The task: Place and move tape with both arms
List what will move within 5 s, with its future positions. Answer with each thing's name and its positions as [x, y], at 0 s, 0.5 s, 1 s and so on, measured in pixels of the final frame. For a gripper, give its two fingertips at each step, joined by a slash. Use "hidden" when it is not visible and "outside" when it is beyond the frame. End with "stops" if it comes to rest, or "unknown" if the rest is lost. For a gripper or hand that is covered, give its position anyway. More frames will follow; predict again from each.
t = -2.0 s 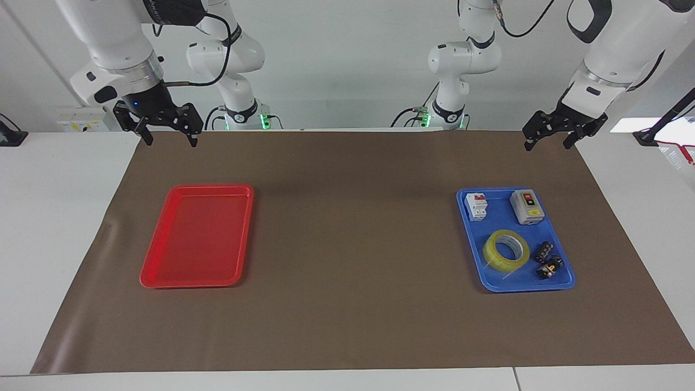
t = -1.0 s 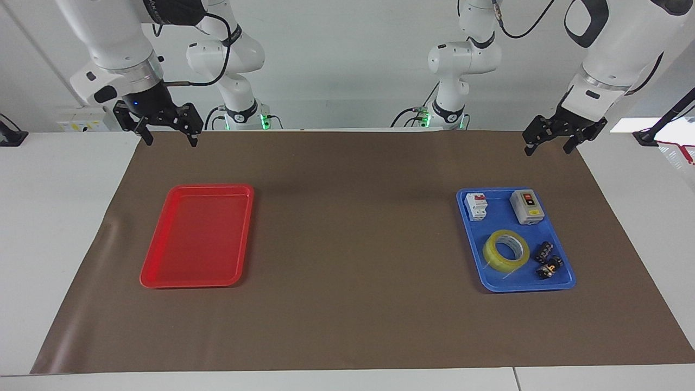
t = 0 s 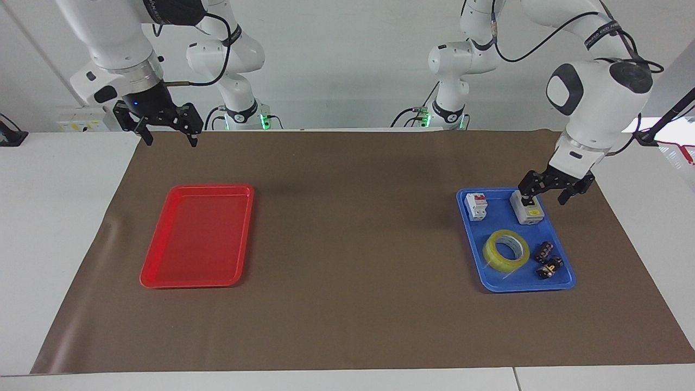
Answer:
yellow tape roll: [506, 251] [506, 251] [506, 251] [506, 251] [506, 249] [512, 241] [475, 229] [401, 220] [362, 220] [347, 225] [345, 223]
robot's left gripper: [527, 204]/[561, 202] [521, 232]/[553, 230] [520, 243]/[547, 238] [514, 243]/[539, 237] [518, 245]/[526, 242] [524, 239]/[530, 237] [499, 222]/[505, 220] [410, 214]/[416, 211] [368, 215]/[374, 212] [358, 220]/[364, 217] [356, 221]/[375, 213]

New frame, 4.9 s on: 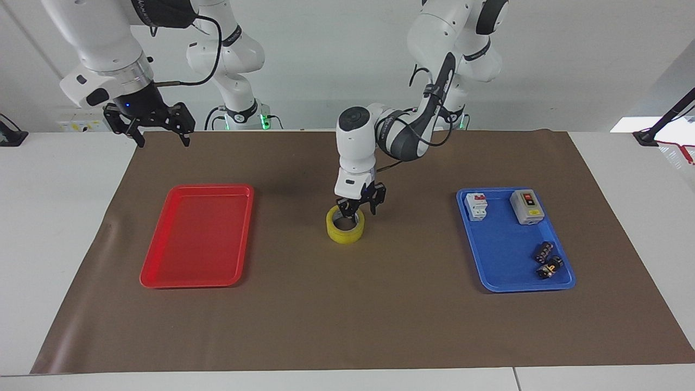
yellow tape roll: [345, 223] [345, 223] [345, 223] [345, 223] [345, 223] [345, 223] [345, 223] [340, 222] [305, 222] [226, 223] [202, 229]
robot's left gripper: [354, 220]/[371, 213] [414, 215]/[442, 203] [490, 185]/[521, 178] [529, 163]/[562, 157] [533, 160]/[567, 154] [531, 158]/[566, 154] [530, 151]/[564, 147] stops
robot's right gripper: [143, 143]/[185, 143] [144, 144]/[186, 143] [180, 153]/[221, 148] [272, 196]/[307, 191] [307, 225]/[337, 219] [316, 234]/[345, 228] [317, 236]/[342, 229] [325, 233]/[331, 232] [288, 229]/[295, 228] [204, 235]/[212, 233] [183, 242]/[191, 239]

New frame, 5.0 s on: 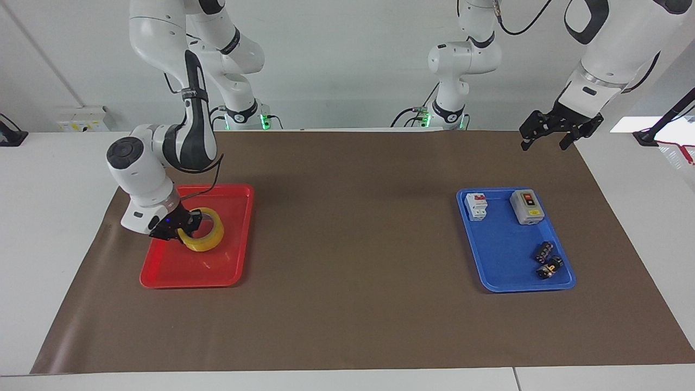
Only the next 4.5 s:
robot's right gripper: [183, 242]/[190, 239] [186, 239]/[193, 236] [182, 242]/[196, 237] [176, 239]/[210, 233] [172, 208]/[208, 210] [149, 155]/[187, 159] [146, 137]/[185, 142] stops

